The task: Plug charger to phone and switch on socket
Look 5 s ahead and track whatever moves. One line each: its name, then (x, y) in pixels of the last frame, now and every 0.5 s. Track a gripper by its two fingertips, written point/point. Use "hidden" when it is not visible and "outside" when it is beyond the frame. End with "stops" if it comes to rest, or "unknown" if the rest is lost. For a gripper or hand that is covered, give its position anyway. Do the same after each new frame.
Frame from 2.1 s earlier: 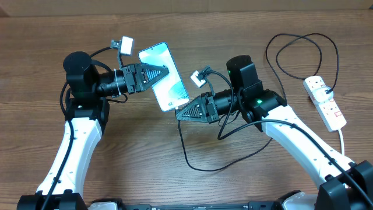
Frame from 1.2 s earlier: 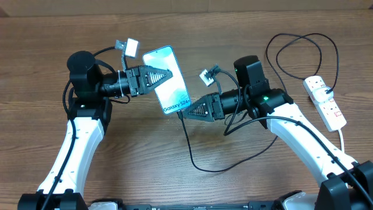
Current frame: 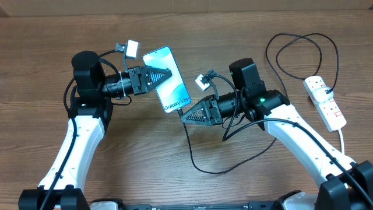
Galaxy smartphone with blue screen: (167, 79) (167, 80) (167, 80) (166, 80) (167, 81) (170, 82) (174, 87) (175, 100) (173, 112) (171, 119) (169, 126)
black charger cable plug: (180, 113) (180, 113) (179, 113) (179, 114) (179, 115) (182, 117) (186, 120) (186, 131) (182, 141) (177, 147) (172, 153)
robot's left gripper: (170, 74)/(170, 74) (170, 74)/(170, 74) (170, 75)/(170, 75) (171, 76)/(171, 76) (171, 77)/(171, 77) (175, 80)/(175, 80) (183, 88)/(183, 88) (177, 99)/(177, 99) (180, 117)/(180, 117) (176, 131)/(176, 131) (171, 127)/(171, 127)
robot's right gripper: (183, 119)/(184, 118) (178, 123)/(178, 123) (177, 122)/(177, 122) (176, 122)/(176, 122) (176, 123)/(176, 123) (176, 123)/(177, 123) (177, 118)/(181, 115) (199, 100)/(209, 99) (215, 99)/(231, 102) (215, 101)/(236, 104) (216, 101)/(237, 104)

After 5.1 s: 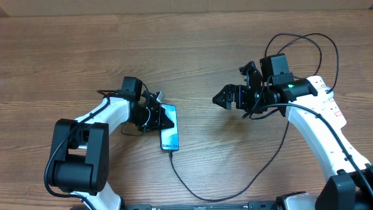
robot's left gripper: (171, 126)/(171, 126) (166, 126)/(169, 125) (163, 124)/(171, 122) (161, 122)/(173, 120) (150, 119)/(165, 117) (122, 75)/(147, 72) (81, 112)/(116, 111) (72, 156)/(112, 153) (73, 155)/(113, 150) (77, 155)/(115, 150) (78, 152)/(116, 148)
robot's right gripper: (216, 101)/(237, 104) (216, 101)/(237, 104) (217, 100)/(239, 103) (217, 100)/(239, 103) (217, 99)/(239, 101) (216, 96)/(238, 98) (221, 95)/(233, 96) (250, 113)/(250, 113) (310, 114)/(310, 114) (349, 106)/(349, 106) (344, 95)/(344, 95)

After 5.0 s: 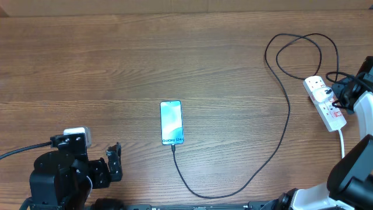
robot's left gripper: (78, 152)/(116, 148) (78, 153)/(116, 148) (78, 152)/(117, 148) (78, 152)/(117, 148) (78, 152)/(116, 148) (78, 152)/(116, 148) (78, 152)/(117, 148) (78, 153)/(116, 148) (71, 161)/(111, 155) (54, 192)/(97, 186) (51, 200)/(94, 194)
robot's right gripper: (344, 95)/(344, 95) (336, 101)/(336, 101) (337, 99)/(337, 99) (334, 100)/(334, 100) (333, 100)/(333, 100) (333, 100)/(333, 100) (332, 101)/(332, 101) (326, 105)/(326, 105) (336, 87)/(336, 87) (321, 73)/(321, 73) (352, 59)/(352, 59)

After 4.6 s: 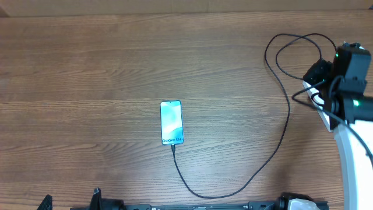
robot's left gripper: (53, 195)/(95, 189) (51, 201)/(93, 195) (49, 206)/(92, 196) (49, 199)/(90, 190) (60, 144)/(97, 134) (81, 127)/(112, 119) (89, 128)/(117, 120) stops
robot's right gripper: (321, 70)/(321, 70) (363, 56)/(363, 56) outside outside (369, 36)/(371, 36) outside outside outside outside outside outside

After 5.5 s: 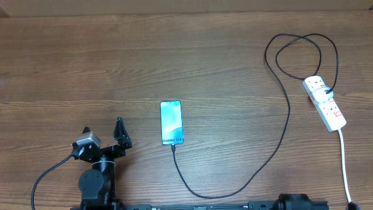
robot's left gripper: (89, 128)/(117, 120) (89, 128)/(117, 120) (89, 128)/(117, 120) (89, 128)/(117, 120) (89, 128)/(117, 120) (89, 128)/(117, 120) (89, 128)/(117, 120) (89, 128)/(117, 120) (95, 125)/(125, 121) (97, 124)/(129, 123) (98, 124)/(129, 123)
robot's right gripper: (358, 202)/outside (311, 145)/(357, 137) (282, 119)/(321, 109) (266, 117)/(300, 108) (258, 121)/(289, 113) stops

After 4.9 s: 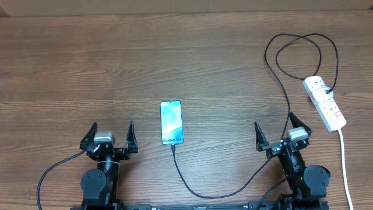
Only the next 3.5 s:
robot's right gripper: (257, 122)/(289, 113) (257, 122)/(289, 113) (258, 122)/(289, 113) (261, 120)/(293, 114) (266, 118)/(296, 115) stops

